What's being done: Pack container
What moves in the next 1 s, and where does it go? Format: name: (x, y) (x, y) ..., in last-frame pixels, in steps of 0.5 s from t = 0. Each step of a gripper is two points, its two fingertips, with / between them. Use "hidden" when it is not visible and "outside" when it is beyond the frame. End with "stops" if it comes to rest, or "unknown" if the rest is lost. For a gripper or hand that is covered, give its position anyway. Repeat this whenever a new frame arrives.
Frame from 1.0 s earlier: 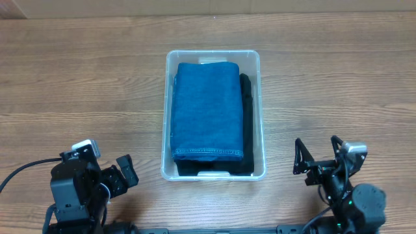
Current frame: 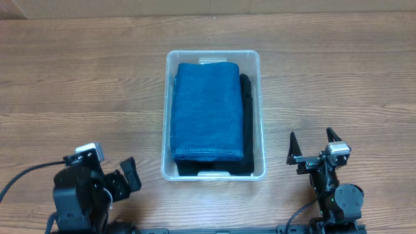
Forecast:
robot's left gripper: (97, 171)/(132, 159) (105, 131)/(142, 133) (112, 136)/(147, 139)

